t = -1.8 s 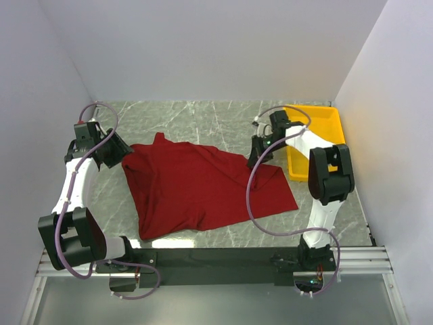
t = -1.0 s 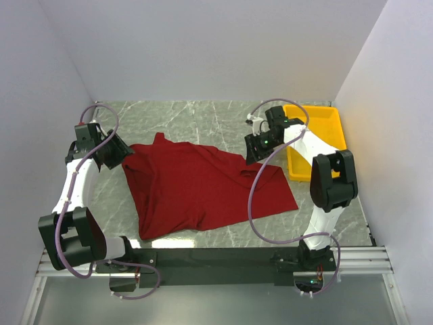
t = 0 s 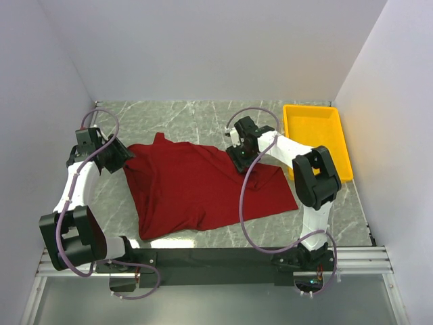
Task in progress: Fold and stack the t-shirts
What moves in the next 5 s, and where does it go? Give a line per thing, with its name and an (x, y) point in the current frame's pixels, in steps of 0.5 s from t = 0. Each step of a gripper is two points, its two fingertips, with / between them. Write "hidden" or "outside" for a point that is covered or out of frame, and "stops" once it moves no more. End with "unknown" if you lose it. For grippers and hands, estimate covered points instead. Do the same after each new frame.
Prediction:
robot's left gripper: (125, 163)/(134, 155) (125, 163)/(133, 155) (125, 163)/(134, 156) (125, 157)/(133, 150) (125, 159)/(134, 152) (120, 159)/(128, 153) (123, 165)/(130, 160) (125, 166)/(125, 166) (111, 154)/(111, 154) (114, 158)/(115, 158) (116, 171)/(119, 169)
robot's right gripper: (238, 172)/(247, 167) (238, 174)/(246, 170) (244, 164)/(244, 164) (257, 152)/(257, 152) (255, 147)/(255, 147) (254, 137)/(254, 137) (255, 137)/(255, 137) (255, 137)/(255, 137) (265, 121)/(265, 121) (258, 125)/(258, 125) (266, 162)/(266, 162)

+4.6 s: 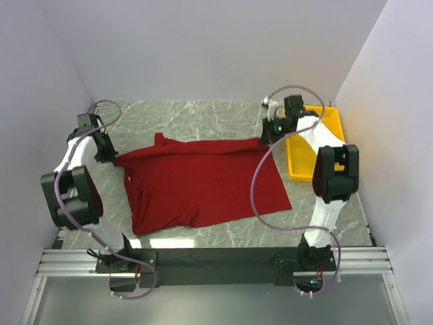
red t-shirt: (198, 181) (199, 185) (200, 186) (200, 186) (200, 186) (200, 186) (200, 186) (200, 185) (199, 178) (198, 169) (194, 141)
robot's left gripper: (114, 160)/(114, 160) (116, 175)/(120, 172) (113, 153)/(124, 147) (124, 150)/(133, 146) (133, 153)/(142, 151) (131, 152)/(138, 152) (133, 152)/(139, 152) (138, 152)/(138, 152) (121, 127)/(121, 127) (107, 122)/(107, 122) (102, 103)/(102, 103)
robot's right gripper: (260, 144)/(260, 144) (269, 162)/(269, 162) (271, 171)/(271, 171) (270, 169)/(270, 169) (269, 168)/(269, 168) (269, 168)/(269, 168) (268, 168)/(268, 168) (268, 165)/(268, 165) (266, 130)/(266, 130) (272, 112)/(272, 112) (272, 86)/(272, 86)

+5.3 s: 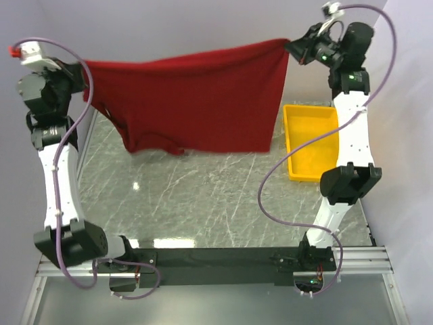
red t-shirt: (189, 101) (173, 61) (184, 124) (194, 174) (195, 164) stops
robot's left gripper: (78, 63)/(78, 63) (22, 28)/(22, 28) (28, 49)/(28, 49) (116, 121)/(116, 121) (127, 114)/(127, 114) stops
robot's right gripper: (285, 44)/(285, 44) outside (313, 32)/(313, 32) (265, 113)/(265, 113) (258, 100)/(258, 100) (259, 102)/(259, 102) (263, 102)/(263, 102) (257, 110)/(257, 110) (260, 106)/(260, 106) (260, 100)/(260, 100) (259, 109)/(259, 109)

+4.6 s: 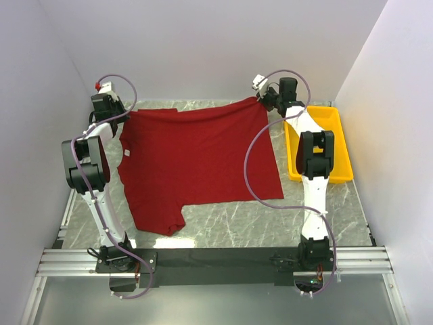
robot's left gripper: (127, 112)/(127, 112) (128, 113)/(128, 113) (128, 114)/(128, 114) (128, 118)/(128, 118) (125, 122)/(125, 122) (126, 128)/(126, 128) (125, 132)/(125, 132) (125, 132)/(125, 132) (114, 132)/(128, 129) (115, 106)/(127, 99) (132, 118)/(141, 110)
robot's right gripper: (259, 101)/(259, 101) (259, 109)/(259, 109) (261, 109)/(261, 109) (261, 110)/(261, 110) (262, 116)/(262, 116) (263, 121)/(263, 121) (264, 123)/(264, 123) (264, 124)/(264, 124) (265, 119)/(270, 111) (250, 123)/(255, 117) (248, 126)/(254, 123)

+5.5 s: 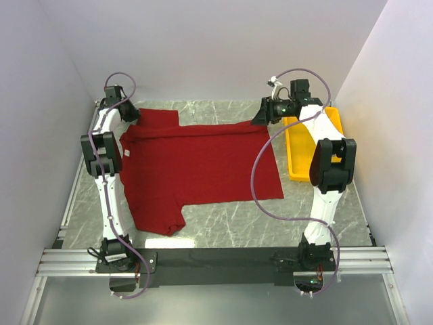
robot's left gripper: (141, 117)/(142, 116) (144, 117)/(144, 117) (145, 113)/(145, 113) (151, 132)/(151, 132) (154, 150)/(154, 150) (148, 161)/(157, 163) (151, 135)/(161, 134) (155, 137)/(165, 136) (162, 140)/(169, 139) (164, 141)/(166, 141) (161, 138)/(165, 138)
robot's right gripper: (250, 123)/(256, 122) (254, 124)/(259, 123) (258, 128)/(264, 127) (259, 130)/(265, 128) (258, 133)/(264, 131) stops

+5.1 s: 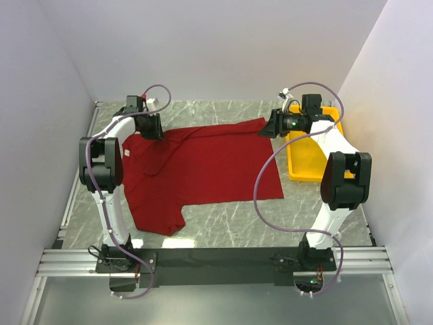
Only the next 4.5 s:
robot's left gripper: (161, 139)/(165, 138) (163, 140)/(163, 140) (172, 154)/(172, 154) (183, 165)/(183, 165) (182, 166)/(182, 166) (189, 166)/(189, 166) (191, 165)/(192, 165) (161, 141)/(170, 136) (122, 148)/(129, 139) (114, 149)/(121, 140)
robot's right gripper: (258, 134)/(263, 133) (258, 134)/(263, 133) (258, 133)/(264, 131) (258, 134)/(264, 132) (258, 136)/(264, 134) (258, 136)/(264, 134) (258, 136)/(264, 134) (258, 133)/(264, 131) (258, 117)/(266, 114) (260, 126)/(268, 123)

